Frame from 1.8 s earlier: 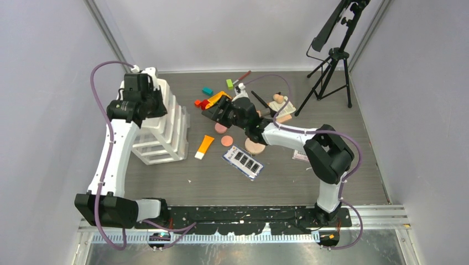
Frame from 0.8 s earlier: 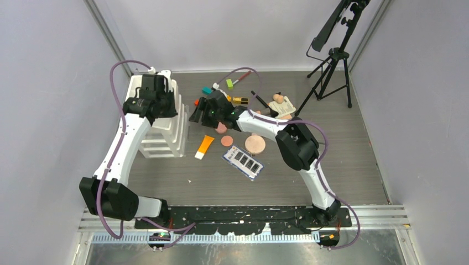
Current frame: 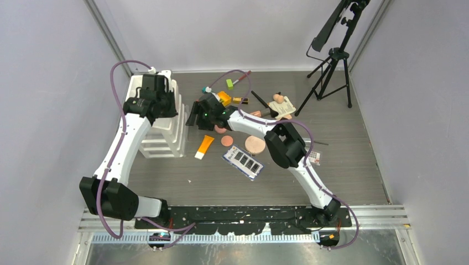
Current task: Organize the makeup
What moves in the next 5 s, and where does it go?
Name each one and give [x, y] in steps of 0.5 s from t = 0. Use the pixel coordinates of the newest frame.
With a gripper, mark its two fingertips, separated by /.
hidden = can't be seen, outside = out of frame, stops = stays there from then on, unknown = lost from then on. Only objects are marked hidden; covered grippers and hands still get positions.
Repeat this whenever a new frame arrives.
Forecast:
clear plastic drawer: [171, 131] [172, 131] [180, 131] [189, 131] [191, 131] [194, 131] stops
orange tube with white cap: [204, 147] [204, 147] [205, 147] [209, 148] [211, 148] [214, 148] stops
robot's left gripper: [174, 112]/[175, 112] [174, 112]/[175, 112] [174, 112]/[175, 112] [175, 112]/[176, 112] [176, 112]/[177, 112] [176, 112]/[177, 112] [175, 112]/[176, 112] [172, 112]/[177, 112] [166, 102]/[176, 102] [158, 113]/[177, 113] [155, 121]/[173, 120]
robot's right gripper: [187, 125]/[199, 128] [187, 126]/[199, 128] [198, 125]/[210, 126] [208, 125]/[219, 126] [210, 126]/[222, 126] [212, 126]/[225, 127] [206, 129]/[221, 129] [224, 114]/[239, 116] [248, 127]/[263, 128] [258, 134]/[274, 134] [261, 132]/[277, 133]

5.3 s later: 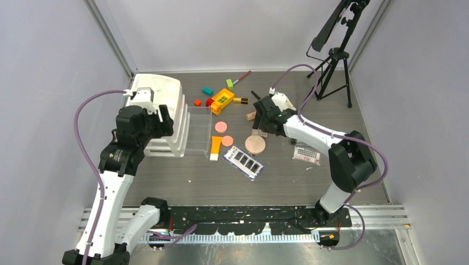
beige foundation bottle: [259, 113] [258, 114] [257, 114] [257, 114] [257, 114] [257, 115] [256, 115] [248, 119] [236, 124] stops
robot's right gripper: [259, 125]/[274, 129] [248, 106]/[260, 115] [251, 106]/[260, 116] [252, 110]/[261, 119] [259, 109]/[266, 118] [257, 110]/[264, 117] [257, 111]/[263, 116] [248, 111]/[254, 115] [230, 119]/[242, 123] [243, 118]/[257, 121] [254, 129]/[268, 129]

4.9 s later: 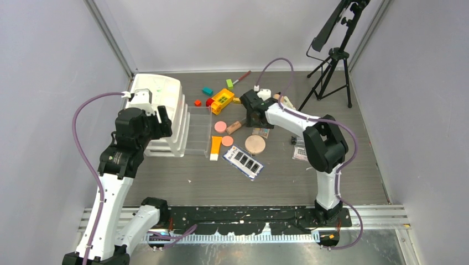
robot's right gripper: [254, 125]/[268, 126] [255, 153]/[269, 151] [255, 159]/[263, 158] [255, 164]/[260, 162] [255, 168]/[256, 168] [250, 166]/[254, 165] [232, 163]/[242, 158] [222, 157]/[231, 151] [222, 154]/[228, 150] [225, 151]/[225, 151] [226, 145]/[226, 145]

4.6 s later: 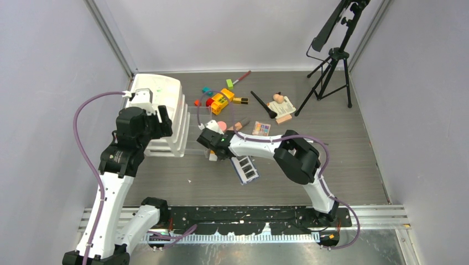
robot's right gripper: [227, 152]/[227, 152] [225, 143]/[225, 143] [223, 147]/[230, 144] [223, 149]/[231, 145] [225, 152]/[230, 149] [226, 153]/[231, 151] [227, 152]/[227, 152] [232, 149]/[232, 149] [228, 140]/[232, 139] [232, 152]/[245, 146] [232, 154]/[243, 150]

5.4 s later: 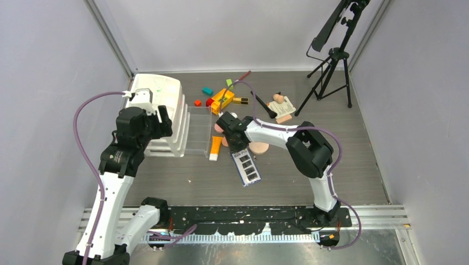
robot's left gripper: [151, 122]/[170, 121] [151, 122]/[170, 121] [158, 123]/[174, 121] [215, 144]/[230, 148] [228, 164]/[241, 167] [232, 170]/[241, 171] [238, 168]/[244, 169] stops
robot's right gripper: [235, 152]/[238, 151] [236, 151]/[236, 151] [240, 150]/[246, 148] [262, 161]/[278, 162] [263, 161]/[278, 163] [258, 166]/[272, 169] [249, 162]/[259, 166] [245, 160]/[253, 164] [249, 165]/[257, 168] stops

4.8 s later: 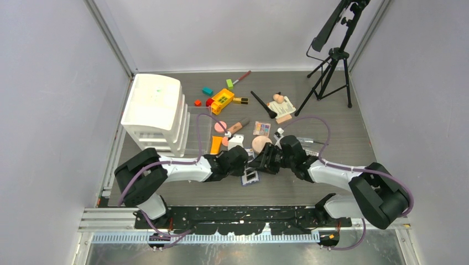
flat palette card with black rectangles: [248, 165] [246, 165] [245, 164] [247, 163] [249, 163] [246, 160] [245, 159] [246, 159] [246, 159] [244, 159] [241, 158]
robot's left gripper: [239, 167]/[244, 168] [240, 166]/[244, 167] [235, 168]/[239, 169] [238, 167]/[242, 167] [238, 167]/[241, 167] [242, 165]/[245, 166] [242, 165]/[245, 165] [242, 165]/[245, 165] [244, 164]/[247, 164] [244, 165]/[247, 165] [234, 154]/[239, 155]
robot's right gripper: [249, 165]/[255, 168] [248, 164]/[254, 168] [243, 155]/[248, 159] [251, 150]/[259, 153] [263, 169]/[275, 173] [250, 167]/[260, 173] [249, 163]/[257, 169] [252, 159]/[258, 165] [253, 156]/[258, 163] [256, 158]/[258, 160] [258, 159]/[258, 159]

